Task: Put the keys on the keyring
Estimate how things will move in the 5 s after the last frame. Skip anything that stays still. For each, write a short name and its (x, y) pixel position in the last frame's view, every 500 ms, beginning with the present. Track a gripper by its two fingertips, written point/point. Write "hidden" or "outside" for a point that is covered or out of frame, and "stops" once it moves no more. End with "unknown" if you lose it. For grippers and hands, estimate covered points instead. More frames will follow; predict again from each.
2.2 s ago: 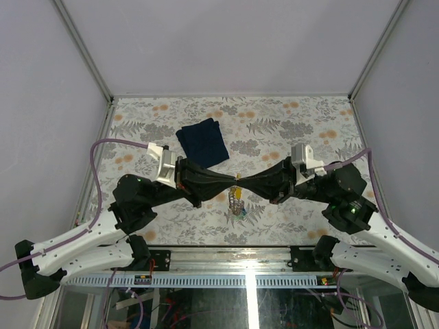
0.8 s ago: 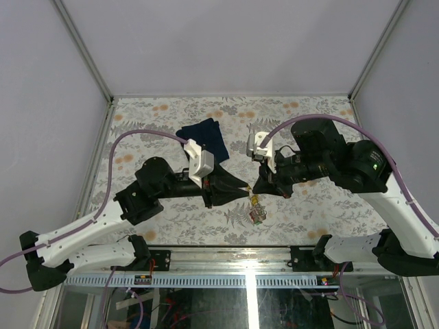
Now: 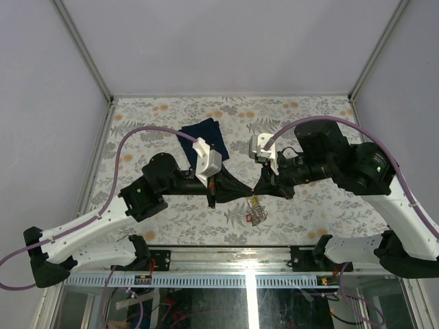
metal keyring with coiled loops and keys: (255, 209) (237, 200) (239, 198) (236, 199) (236, 199) (242, 201) (246, 201) (238, 195) (240, 197) (239, 198) (239, 210)
key with yellow tag: (254, 199) (242, 190) (239, 189) (240, 187) (245, 188) (249, 187) (249, 188) (238, 182) (240, 185) (240, 189) (243, 198)
robot's left gripper: (254, 192)/(254, 192) (242, 186)/(242, 186) (239, 180)/(239, 180) (243, 182)/(243, 182) (243, 182)/(243, 182) (245, 182)/(245, 182) (245, 179)/(245, 179) (240, 179)/(240, 179) (241, 177)/(241, 177) (243, 184)/(243, 184) (243, 194)/(243, 194)
robot's right gripper: (254, 191)/(254, 191) (258, 180)/(261, 172) (245, 191)/(247, 182) (240, 192)/(242, 183) (245, 188)/(245, 188) (250, 185)/(250, 184) (263, 182)/(267, 173) (263, 178)/(269, 171) (256, 189)/(261, 176) (255, 188)/(262, 170) (247, 196)/(253, 176)

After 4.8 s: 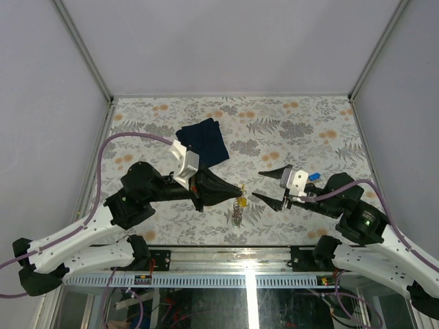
metal keyring with coiled loops and keys: (238, 208) (241, 214) (242, 213) (244, 214) (248, 211) (251, 209) (254, 207) stops
key with yellow tag: (242, 197) (245, 201) (246, 198) (251, 198) (258, 196) (260, 195) (262, 194) (260, 194) (258, 192) stops
robot's left gripper: (243, 192)/(243, 192) (244, 197)/(244, 197) (245, 191)/(245, 191) (243, 179)/(244, 186) (233, 173)/(236, 190) (228, 174)/(233, 190) (243, 199)/(247, 215) (244, 195)/(248, 208) (247, 197)/(251, 209) (251, 202)/(252, 207) (251, 203)/(252, 206)
robot's right gripper: (251, 192)/(257, 173) (236, 196)/(241, 175) (236, 190)/(237, 184) (238, 190)/(239, 184) (245, 186)/(247, 181) (248, 186)/(249, 181) (249, 186)/(250, 181) (246, 186)/(247, 181) stops

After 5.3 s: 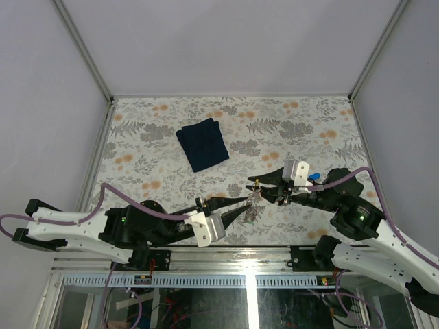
robot's left gripper: (250, 201)/(252, 205) (250, 201)/(251, 203) (244, 194)/(248, 205) (246, 195)/(250, 207) (247, 197)/(251, 210) (250, 201)/(252, 207) (251, 203)/(252, 205) (249, 199)/(250, 201) (250, 198)/(252, 203) (252, 201)/(252, 201) (246, 204)/(246, 204)

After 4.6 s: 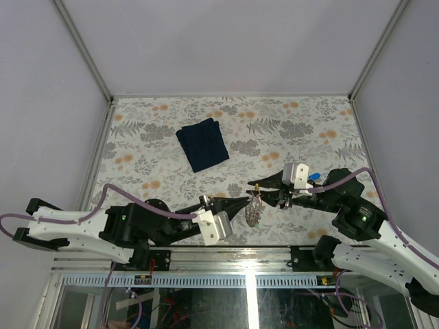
metal keyring with coiled loops and keys: (254, 209) (250, 210) (249, 197) (246, 212) (249, 205) (244, 220) (243, 219) (246, 213) (249, 207) stops
key with yellow tag: (259, 195) (250, 197) (248, 184) (244, 195) (251, 191) (244, 199) (244, 202) (244, 198) (245, 193) (248, 192) (251, 194)
robot's left gripper: (252, 201)/(252, 201) (245, 203)/(245, 203) (241, 178)/(241, 178) (249, 200)/(249, 200) (249, 202)/(249, 202) (248, 202)/(248, 202) (248, 201)/(248, 201) (246, 191)/(246, 193) (249, 191)/(250, 198) (250, 193)/(251, 200) (251, 194)/(251, 194)
robot's right gripper: (247, 190)/(248, 184) (248, 193)/(250, 182) (261, 191)/(264, 178) (251, 197)/(251, 186) (249, 201)/(249, 191) (246, 200)/(246, 194) (246, 198)/(246, 198) (249, 195)/(249, 195) (251, 194)/(251, 194) stops

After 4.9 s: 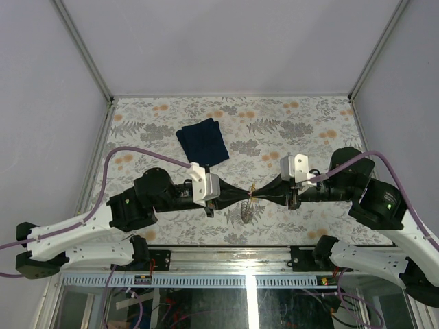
metal keyring with coiled loops and keys: (248, 208) (237, 210) (243, 198) (228, 198) (232, 205) (246, 207) (229, 199) (245, 207) (244, 208) (240, 206) (239, 207)
key with yellow tag: (252, 194) (244, 193) (238, 184) (232, 181) (233, 188) (247, 192) (233, 182) (244, 189) (246, 191) (239, 187) (242, 188)
robot's left gripper: (251, 194)/(251, 194) (244, 193)/(244, 193) (241, 189)/(241, 189) (232, 183)/(232, 183) (235, 189)/(235, 189) (244, 196)/(244, 196) (237, 187)/(237, 187) (244, 189)/(244, 189) stops
robot's right gripper: (252, 194)/(252, 194) (257, 197)/(258, 189) (253, 187)/(255, 177) (267, 168)/(274, 162) (264, 176)/(269, 169) (248, 188)/(250, 179) (281, 146)/(290, 142) (312, 162)/(325, 167) (314, 170)/(326, 175) (314, 172)/(323, 176) (316, 172)/(317, 173)

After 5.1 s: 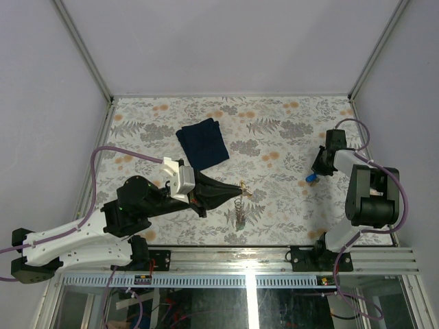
metal keyring with coiled loops and keys: (240, 208) (244, 202) (243, 203) (240, 204) (238, 206) (239, 206) (243, 204) (239, 205) (237, 207) (230, 202) (219, 195)
key with yellow tag: (246, 189) (242, 188) (243, 187) (246, 189) (245, 189) (238, 185) (244, 188) (243, 188) (237, 186) (235, 184) (225, 180)
key with blue tag: (311, 179) (311, 180) (311, 180) (311, 179) (310, 178) (309, 178) (309, 177) (309, 177) (306, 176) (275, 179) (248, 195)
robot's left gripper: (243, 190)/(243, 190) (245, 191)/(245, 191) (246, 191)/(246, 191) (246, 191)/(246, 191) (246, 191)/(246, 191) (245, 190)/(245, 190) (244, 191)/(244, 191) (243, 190)/(243, 190) (244, 191)/(244, 191) (241, 187)/(241, 187) (222, 177)/(222, 177)
robot's right gripper: (316, 173)/(316, 173) (314, 169)/(320, 172) (313, 172)/(322, 175) (314, 176)/(318, 177) (309, 176)/(312, 177) (301, 171)/(308, 172) (310, 168)/(319, 167) (311, 172)/(315, 172) (313, 172)/(313, 172) (290, 168)/(290, 168) (247, 194)/(247, 194)

